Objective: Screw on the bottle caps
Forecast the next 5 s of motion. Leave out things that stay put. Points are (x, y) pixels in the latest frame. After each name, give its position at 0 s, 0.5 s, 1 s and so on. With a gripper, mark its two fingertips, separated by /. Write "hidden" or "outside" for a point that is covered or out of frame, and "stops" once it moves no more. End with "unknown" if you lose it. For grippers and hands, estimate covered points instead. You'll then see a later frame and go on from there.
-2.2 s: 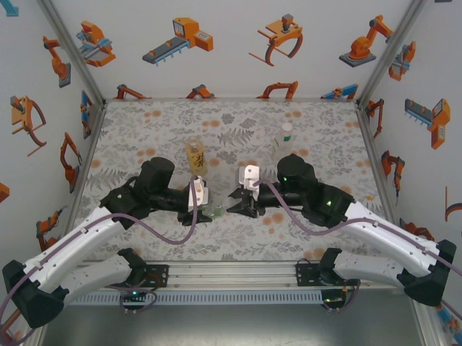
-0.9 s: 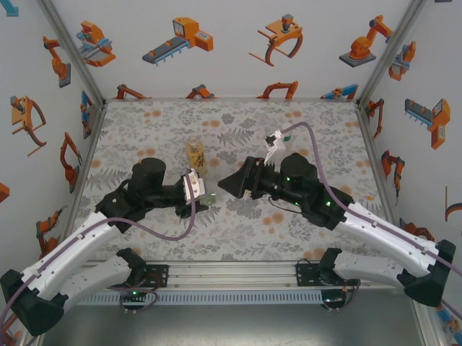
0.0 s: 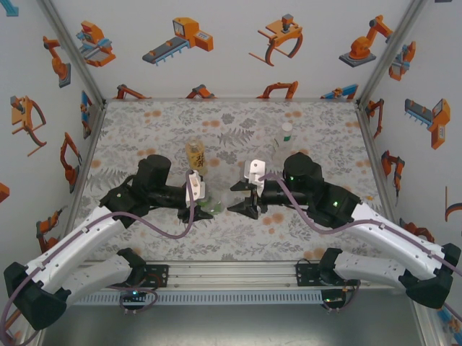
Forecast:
clear bottle with green label: (212, 205) (212, 205) (212, 204) (207, 198) (206, 194) (208, 198) (212, 203) (214, 206) (215, 206) (212, 204) (207, 200)
robot's left gripper: (217, 197)/(217, 213) (217, 197)/(217, 213) (217, 197)/(216, 213) (212, 189)/(214, 205) (208, 182)/(212, 197) (214, 189)/(215, 205) (218, 197)/(217, 213) (219, 200)/(217, 216) (219, 200)/(217, 216) (217, 198)/(216, 213) (212, 189)/(214, 205)
robot's right gripper: (224, 203)/(226, 185) (223, 202)/(225, 185) (222, 198)/(224, 187) (224, 179)/(229, 175) (227, 171)/(232, 172) (231, 176)/(241, 170) (228, 202)/(231, 185) (223, 206)/(224, 192) (222, 203)/(223, 191) (221, 196)/(224, 185) (222, 173)/(230, 171)

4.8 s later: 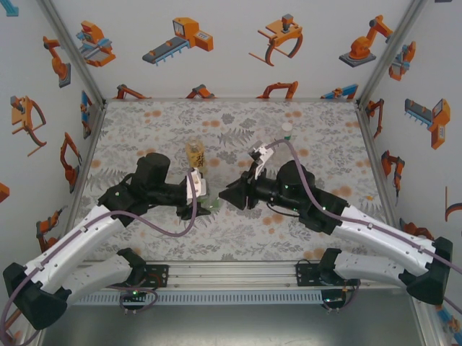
clear bottle with green label: (208, 202) (206, 197) (202, 189) (201, 183) (201, 180) (223, 166) (245, 154) (251, 152) stops
robot's left gripper: (214, 192)/(215, 208) (212, 186)/(214, 202) (209, 179)/(213, 194) (205, 172)/(211, 186) (203, 169)/(209, 184) (202, 167)/(210, 187) (202, 167)/(210, 187) (202, 167)/(210, 187) (201, 166)/(211, 188) (201, 165)/(211, 189) (190, 157)/(204, 179)
robot's right gripper: (221, 180)/(227, 175) (224, 169)/(231, 169) (211, 166)/(226, 167) (195, 163)/(210, 164) (194, 161)/(206, 162) (217, 148)/(230, 149) (242, 137)/(256, 137) (246, 137)/(259, 136) (244, 138)/(259, 137) (243, 132)/(259, 130) (241, 118)/(257, 114)

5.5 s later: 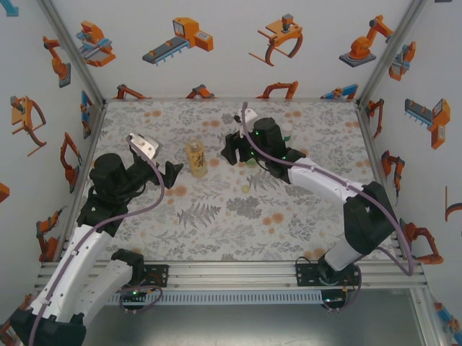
bottle with yellow label: (196, 158) (196, 158) (196, 158) (196, 158) (203, 157) (220, 160) (240, 167) (244, 177) (244, 175) (248, 173) (248, 172)
robot's left gripper: (161, 142)/(181, 156) (157, 139)/(177, 148) (160, 139)/(180, 149) (163, 140)/(182, 151) (170, 141)/(187, 153) (187, 146)/(199, 164) (214, 157)/(219, 181) (239, 164)/(239, 191) (250, 170)/(248, 196) (251, 174)/(249, 195) (251, 177)/(249, 194)
robot's right gripper: (221, 141)/(233, 134) (197, 149)/(211, 139) (184, 143)/(199, 134) (185, 144)/(197, 136) (191, 141)/(204, 134) (213, 141)/(227, 133) (233, 152)/(244, 140) (236, 167)/(243, 152) (239, 167)/(245, 151) (242, 166)/(247, 149) (243, 165)/(248, 148)

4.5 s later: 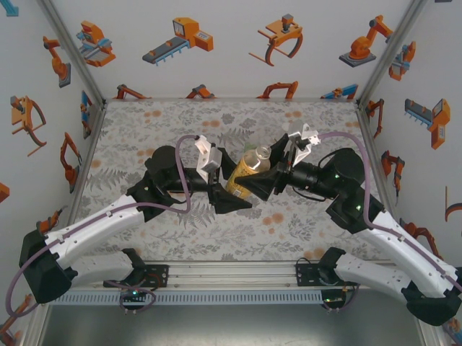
bottle with yellow label: (248, 173) (248, 172) (224, 160) (199, 149) (184, 145) (184, 150) stops
small yellow bottle cap: hidden hidden hidden hidden (245, 189) hidden hidden hidden hidden (237, 214) (235, 217)
robot's left gripper: (251, 174)/(249, 195) (251, 177)/(249, 194) (234, 163)/(237, 180) (195, 147)/(204, 160) (180, 149)/(190, 161) (181, 155)/(190, 167) stops
robot's right gripper: (242, 166)/(247, 149) (243, 165)/(248, 148) (254, 160)/(264, 143) (248, 155)/(263, 146) (242, 164)/(255, 160) (236, 179)/(247, 175) (232, 182)/(243, 177) (229, 183)/(239, 178) (227, 193)/(237, 188) (218, 211)/(227, 206) (219, 207)/(229, 202)

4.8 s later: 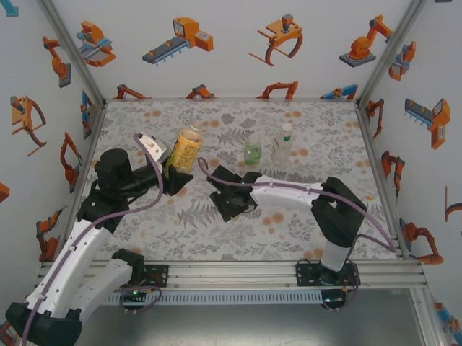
robot's right gripper: (218, 209)/(228, 204) (219, 208)/(230, 202) (220, 210)/(231, 204) (220, 211)/(231, 205) (224, 208)/(229, 206) (239, 203)/(243, 203) (243, 201)/(252, 202) (247, 202)/(256, 202) (230, 204)/(240, 202) (227, 212)/(237, 208) (226, 211)/(236, 208)

